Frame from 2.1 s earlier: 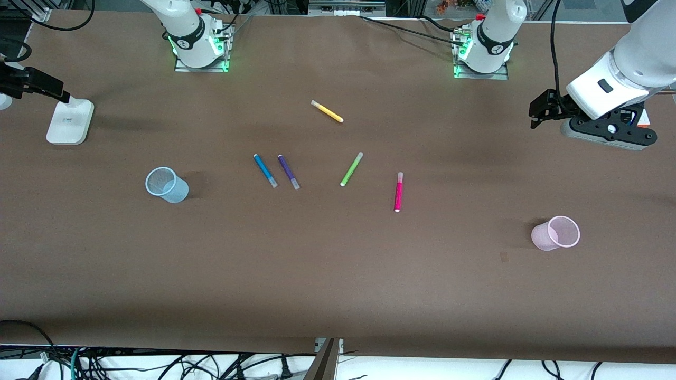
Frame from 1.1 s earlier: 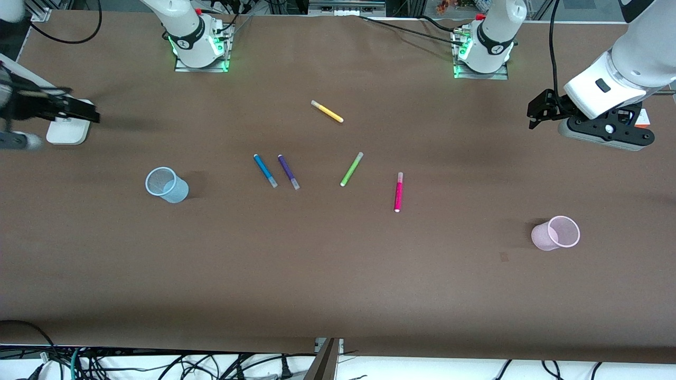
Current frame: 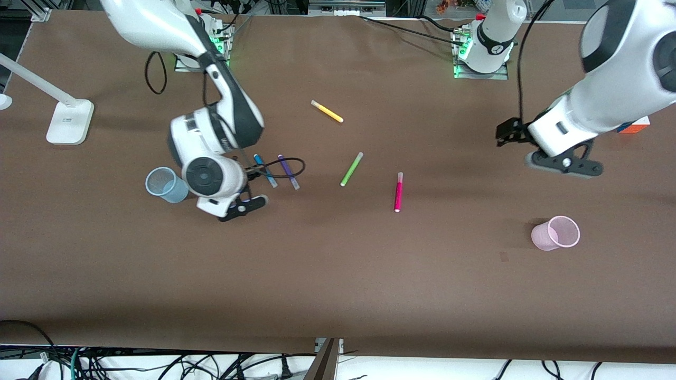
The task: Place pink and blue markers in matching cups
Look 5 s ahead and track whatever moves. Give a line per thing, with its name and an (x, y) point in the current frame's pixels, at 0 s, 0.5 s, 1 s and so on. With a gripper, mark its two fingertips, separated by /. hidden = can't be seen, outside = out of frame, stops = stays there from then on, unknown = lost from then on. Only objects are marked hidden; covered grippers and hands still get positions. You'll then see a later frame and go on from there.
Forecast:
blue marker: (265, 170) hidden hidden hidden hidden hidden hidden (154, 183) (158, 183) (163, 182) (165, 186)
pink marker: (398, 192) (398, 192) (398, 192) (398, 192) hidden hidden hidden hidden hidden hidden (505, 205)
robot's left gripper: (501, 141)/(539, 149) (434, 174)/(467, 179) (414, 192)/(443, 197) (394, 195)/(422, 199) (382, 193)/(409, 197) (384, 193)/(411, 196) (385, 191)/(411, 195) (391, 194)/(403, 195) (397, 196)/(402, 197) (403, 194)/(408, 195) (487, 200)/(493, 202)
robot's right gripper: (226, 185)/(255, 174) (252, 191)/(278, 180) (252, 191)/(276, 181) (260, 188)/(271, 183) (265, 187)/(269, 185) (242, 199)/(247, 197) (195, 192)/(198, 187) (165, 187)/(165, 182) (164, 187)/(164, 182) (168, 178)/(168, 173) (169, 180)/(167, 169)

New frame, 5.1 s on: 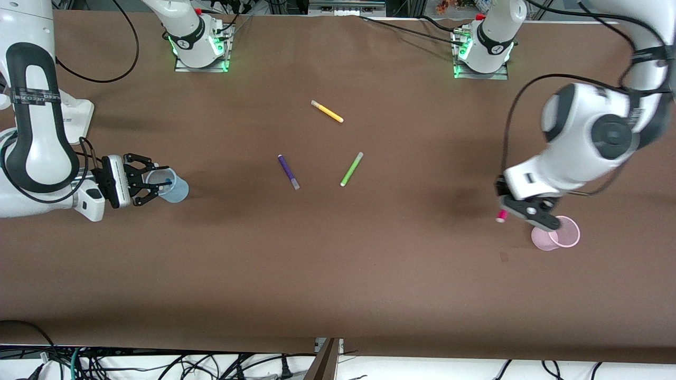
pink marker: (505, 205) (557, 225) (559, 234) (558, 237) (556, 235) stops
robot's left gripper: (504, 203)/(510, 206) (555, 223)/(560, 228) (556, 233)/(560, 238) (555, 236)/(558, 241) (556, 230)/(569, 249) (560, 213)/(583, 240) (529, 173)/(563, 189) (498, 135)/(538, 140) (497, 132)/(539, 138) (516, 126)/(560, 133) (515, 126)/(558, 133)
robot's right gripper: (170, 182)/(167, 168) (147, 194)/(151, 164) (130, 187)/(153, 171) (115, 157)/(152, 153) (54, 108)/(98, 108) (36, 93)/(82, 95) (43, 95)/(87, 96) stops

